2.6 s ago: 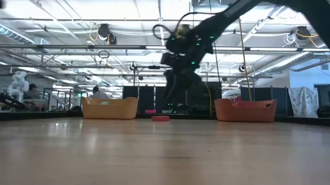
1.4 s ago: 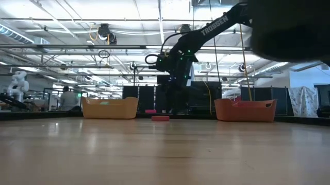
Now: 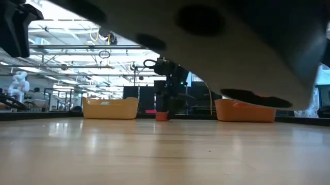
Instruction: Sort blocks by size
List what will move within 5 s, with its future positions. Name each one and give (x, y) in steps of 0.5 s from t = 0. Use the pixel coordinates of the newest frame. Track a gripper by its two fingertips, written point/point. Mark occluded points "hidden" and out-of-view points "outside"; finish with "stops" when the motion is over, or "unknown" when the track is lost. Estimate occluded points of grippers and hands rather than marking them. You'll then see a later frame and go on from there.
red block: (162, 117) (162, 117) (163, 116) (163, 116) (164, 116) (173, 117) (179, 117) (177, 117) (176, 117) (170, 97) (163, 71)
robot's left gripper: (24, 58)/(16, 57) (29, 60)/(23, 60) (38, 61)/(33, 61) (46, 62)/(41, 63) (47, 62)/(42, 63) (47, 62)/(43, 62) (48, 62)/(44, 62) (58, 59)/(55, 60) (62, 58)/(58, 59) (95, 53)/(96, 55) (128, 52)/(136, 50)
robot's right gripper: (168, 119)/(163, 117) (168, 119)/(166, 118) (173, 112)/(170, 111) (167, 109)/(164, 109) (171, 113)/(169, 113) (170, 113)/(170, 113) (186, 110)/(186, 110) (187, 116)/(187, 117) (186, 120)/(186, 120) (180, 99)/(180, 99) (173, 79)/(173, 79)

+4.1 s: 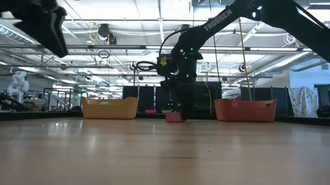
red block: (175, 117) (168, 92) (162, 70) (158, 65) (154, 60) hidden hidden hidden hidden hidden hidden
robot's left gripper: (66, 56)/(62, 58) (102, 53)/(104, 55) (134, 49)/(142, 47) (147, 57)/(151, 59) (150, 60)/(152, 60) (120, 45)/(121, 44) (37, 39)/(34, 36) outside outside outside outside
robot's right gripper: (185, 120)/(185, 120) (177, 90)/(177, 90) (171, 77)/(171, 77) (162, 69)/(162, 69) (163, 70)/(162, 70) (173, 89)/(173, 89) (165, 92)/(166, 94) (162, 88)/(163, 91) (162, 87)/(163, 89) (163, 85)/(163, 88) (163, 83)/(163, 87)

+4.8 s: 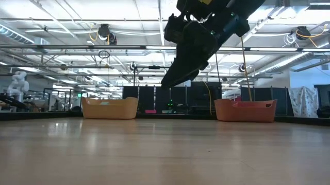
robot's left gripper: outside outside outside (4, 49)/outside (90, 49)/(87, 52) (123, 20)/(121, 20) (146, 11)/(143, 7) (136, 16)/(136, 15) (133, 37)/(133, 37) (120, 32)/(120, 32) (99, 42)/(99, 42)
robot's right gripper: (163, 85)/(163, 88) (162, 79)/(161, 83) (163, 76)/(162, 82) (177, 63)/(177, 66) (195, 42)/(195, 43) (215, 45)/(215, 45) (215, 39)/(215, 39) outside (231, 14)/(231, 14) (227, 16)/(227, 16) (225, 21)/(225, 21)

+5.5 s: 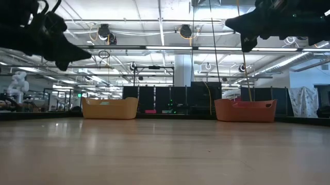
robot's left gripper: (90, 55)/(90, 55) (87, 60)/(87, 60) (85, 59)/(85, 59) (85, 58)/(85, 57) (83, 48)/(83, 48) (83, 48)/(83, 48) (83, 47)/(83, 47) (79, 45)/(79, 45) stops
robot's right gripper: (225, 23)/(225, 23) (235, 15)/(235, 15) (242, 23)/(242, 23) (248, 32)/(248, 32) (258, 29)/(258, 29) (260, 38)/(260, 38) stops

